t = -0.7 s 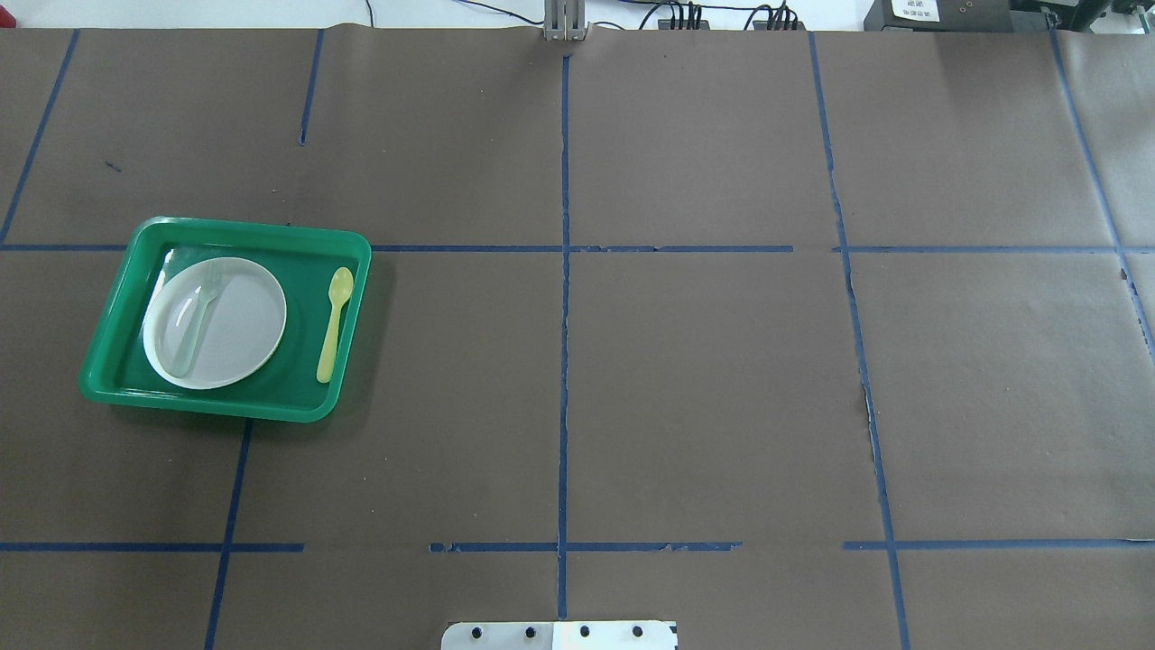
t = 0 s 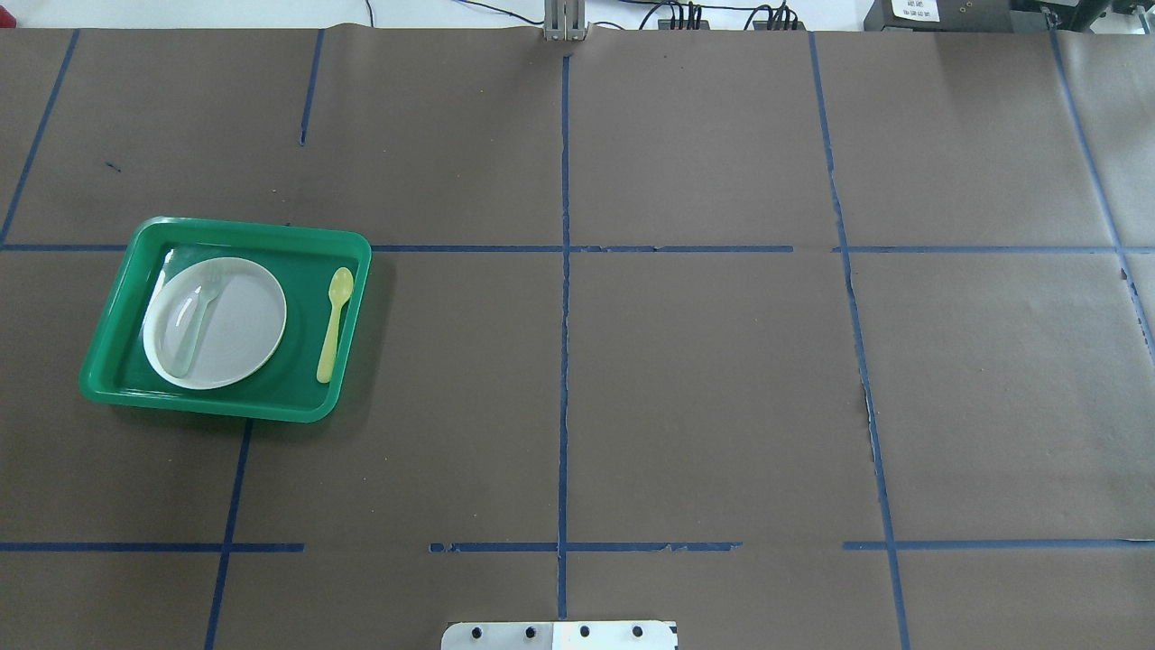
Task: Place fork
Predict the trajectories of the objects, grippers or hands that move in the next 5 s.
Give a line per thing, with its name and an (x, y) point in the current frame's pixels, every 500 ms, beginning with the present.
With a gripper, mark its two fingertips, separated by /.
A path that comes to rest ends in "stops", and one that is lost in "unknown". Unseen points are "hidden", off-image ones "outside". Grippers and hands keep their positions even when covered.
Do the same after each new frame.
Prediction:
pale green plastic fork: (197, 323) (197, 323) (197, 323) (197, 323) (197, 323) (197, 323) (197, 323) (197, 323) (206, 323) (195, 310) (157, 277)
robot's left gripper: outside outside outside/(36, 253) (102, 285)/(167, 293) (147, 316)/(209, 327) (159, 337)/(220, 349) (159, 342)/(218, 354) (181, 346)/(211, 352) (193, 347)/(208, 350) (189, 338)/(203, 340) (145, 301)/(160, 301)

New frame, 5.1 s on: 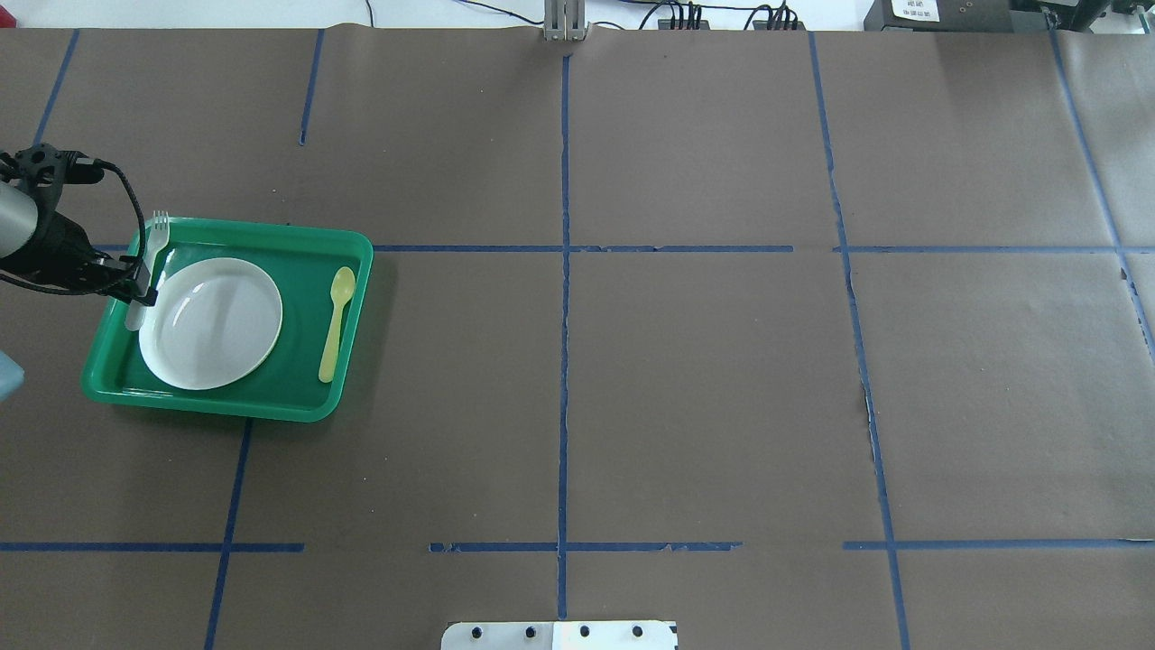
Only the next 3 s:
pale green plastic fork: (148, 269) (137, 278) (132, 286) (145, 296) stops
robot's left gripper: (139, 299)/(154, 300) (126, 307)/(141, 308) (120, 313)/(135, 314) (97, 310)/(148, 312) (30, 278)/(96, 275) outside outside

